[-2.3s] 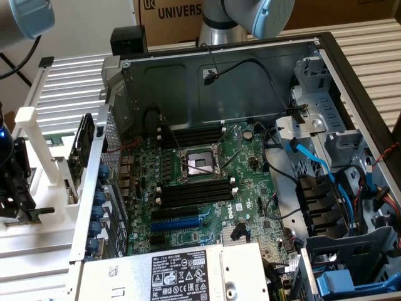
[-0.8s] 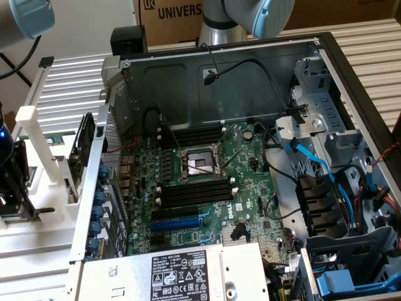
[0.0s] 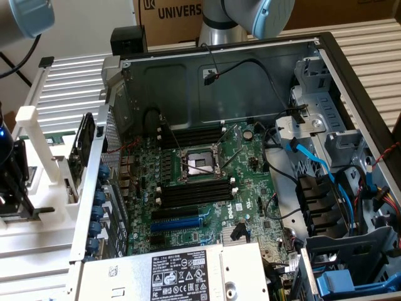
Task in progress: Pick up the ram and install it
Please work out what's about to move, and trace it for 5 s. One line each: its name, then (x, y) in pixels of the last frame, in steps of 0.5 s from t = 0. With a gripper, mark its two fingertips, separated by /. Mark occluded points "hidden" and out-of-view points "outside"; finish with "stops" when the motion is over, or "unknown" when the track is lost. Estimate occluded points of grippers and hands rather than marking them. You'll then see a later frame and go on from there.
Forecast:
green RAM stick: (19, 214) (17, 211) (14, 208) (12, 205) (7, 200) (3, 194) (1, 186) (0, 178) (0, 169) (0, 160) (0, 154)
black two-finger gripper: (28, 216)/(28, 213) (24, 212)/(25, 209) (21, 209)/(21, 206) (17, 205)/(18, 202) (12, 200)/(13, 197) (7, 193)/(8, 190) (2, 185)/(3, 182) (0, 181)/(1, 177) outside outside outside

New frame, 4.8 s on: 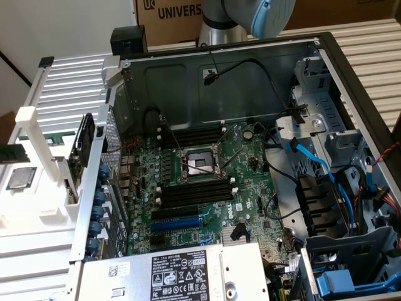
green RAM stick: (0, 154) (0, 154) (0, 142) (1, 130) (4, 117) (17, 109) (30, 101) (43, 93) (63, 88) (83, 83) (106, 78)
black two-finger gripper: outside outside outside outside (8, 116)/(10, 113) (21, 108)/(23, 105) (34, 100)/(36, 96) (48, 92)/(49, 88) (68, 86)/(70, 82) (89, 80)/(90, 77) (113, 76)/(114, 72)

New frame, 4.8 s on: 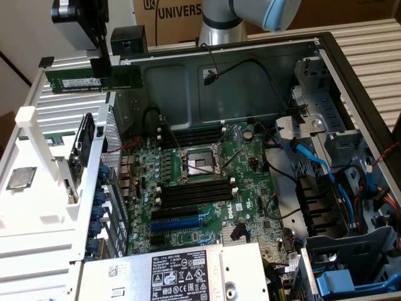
green RAM stick: (95, 80) (123, 75) (144, 74) (169, 72) (173, 76) (177, 81) (181, 85) (184, 88) (184, 89) (184, 90) (185, 97)
black two-finger gripper: (101, 77)/(103, 73) (131, 73)/(132, 70) (153, 72)/(153, 68) (178, 70)/(178, 66) (182, 75)/(182, 71) (186, 80)/(186, 76) (190, 84)/(190, 81) (193, 87)/(193, 84) (193, 88)/(193, 84) (193, 90)/(193, 86) (194, 96)/(194, 92)

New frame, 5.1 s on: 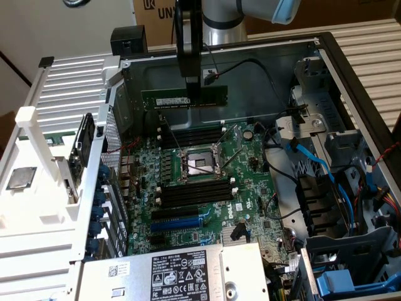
green RAM stick: (185, 98) (185, 101) (185, 104) (185, 108) (186, 113) (186, 117) (186, 122) (186, 126) (186, 128) (187, 130) (188, 133)
black two-finger gripper: (194, 97)/(194, 93) (194, 100)/(194, 96) (194, 103)/(194, 100) (194, 108)/(194, 104) (194, 112)/(194, 109) (195, 117)/(195, 113) (195, 122)/(195, 118) (195, 126)/(195, 122) (194, 128)/(194, 125) (196, 130)/(196, 127) (197, 133)/(197, 129)

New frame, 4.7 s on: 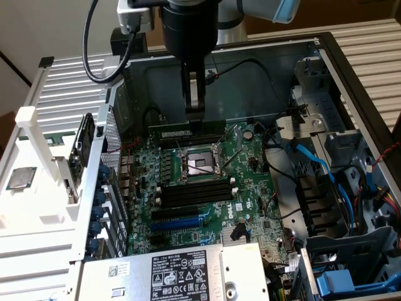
green RAM stick: (187, 131) (189, 134) (190, 137) (192, 139) (193, 143) (193, 148) (194, 152) (194, 157) (194, 163) (195, 169) (195, 174)
black two-finger gripper: (196, 131)/(196, 127) (197, 134)/(197, 130) (199, 137)/(199, 133) (200, 140)/(200, 136) (201, 144)/(201, 140) (201, 148)/(201, 144) (201, 153)/(201, 149) (202, 158)/(202, 154) (202, 164)/(202, 160) (203, 169)/(203, 166) (203, 175)/(203, 171)

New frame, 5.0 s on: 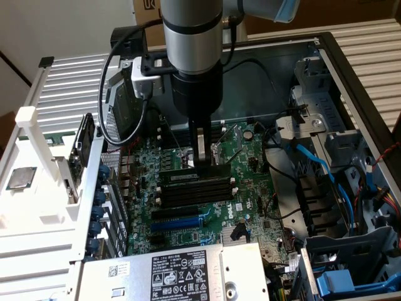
green RAM stick: (195, 174) (196, 177) (196, 179) (196, 182) stops
black two-finger gripper: (203, 175)/(203, 171) (204, 178)/(204, 174) (204, 180)/(204, 177) (205, 183)/(205, 179) (205, 184)/(205, 180) stops

